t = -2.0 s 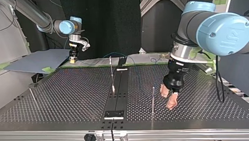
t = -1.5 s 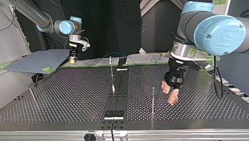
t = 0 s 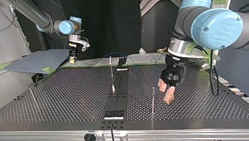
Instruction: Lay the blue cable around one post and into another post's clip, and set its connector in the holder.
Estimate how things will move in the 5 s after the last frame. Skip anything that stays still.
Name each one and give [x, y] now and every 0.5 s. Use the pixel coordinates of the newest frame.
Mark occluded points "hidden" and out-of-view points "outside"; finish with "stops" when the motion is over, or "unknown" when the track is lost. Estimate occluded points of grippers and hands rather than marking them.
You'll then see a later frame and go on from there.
blue cable: [135, 67] [135, 67] [135, 67] [135, 67] [135, 67] [135, 67] [137, 66] [139, 65] [142, 64] [144, 63] [146, 61]
robot's left gripper: [166, 88] [149, 75] [135, 63] [127, 50] [120, 34] [115, 20] [113, 21] [117, 30] [117, 34] stops
robot's right gripper: [73, 60] [74, 60] [74, 60] [74, 60] [73, 60] [73, 60] [78, 57] [82, 57] [82, 57] [87, 53] [88, 49]

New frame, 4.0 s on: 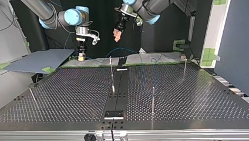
blue cable: [142, 64] [144, 63] [146, 61] [148, 60] [151, 58] [151, 58] [152, 57] [155, 56] [157, 56] [157, 57] [155, 58]
robot's left gripper: [117, 34] [118, 34] [118, 35] [117, 39] [121, 40] [122, 41] [123, 42] [127, 44] [129, 45] [126, 47] [123, 49]
robot's right gripper: [82, 57] [87, 53] [88, 49] [93, 46] [98, 42] [100, 39] [103, 37] [103, 37] [97, 37] [89, 40] [83, 43]

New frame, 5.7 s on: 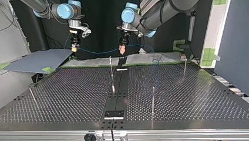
blue cable: [153, 60] [152, 61] [151, 62] [150, 63] [149, 64] [147, 65] [146, 66] [145, 67] [144, 68] stops
robot's left gripper: [122, 49] [123, 49] [123, 51] [122, 53] [123, 54] [122, 55] [120, 58] [121, 60] [122, 62] [123, 65] [123, 65]
robot's right gripper: [76, 48] [81, 50] [81, 52] [81, 54] [78, 56] [76, 57] [76, 57] [74, 59] [74, 59] [74, 60] [76, 59]

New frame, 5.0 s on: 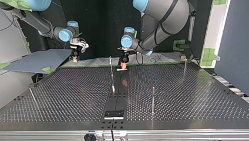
blue cable: [143, 69] [142, 70] [142, 70] [142, 71] [141, 71] [141, 70] [140, 70] [139, 69] [138, 69] stops
robot's left gripper: [123, 65] [125, 67] [125, 67] [125, 67] [124, 64] [123, 61] [121, 59] [120, 58] [118, 56] stops
robot's right gripper: [76, 59] [77, 59] [75, 61] [72, 64] stops

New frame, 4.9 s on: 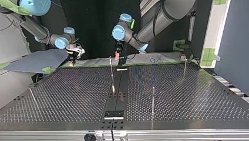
blue cable: [137, 69] [137, 69] [136, 69] [133, 70] [131, 70] stops
robot's left gripper: [117, 54] [117, 54] [117, 54] [117, 47] [123, 52] [133, 61] [127, 60] [123, 54] [140, 62] [163, 66] [156, 67]

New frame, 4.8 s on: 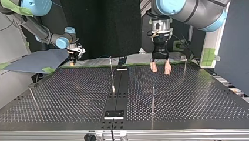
blue cable: [130, 70] [130, 70] [129, 71] [129, 72] [129, 74] [128, 75] [128, 75] [127, 77] [125, 78] [124, 79] [123, 79]
robot's left gripper: [160, 66] [153, 69] [153, 74] [159, 82] [161, 91] stops
robot's right gripper: [73, 63] [74, 63] [74, 63] [74, 63] [72, 63] [70, 65] [68, 65] [65, 71] [57, 79] [48, 80] [33, 79]

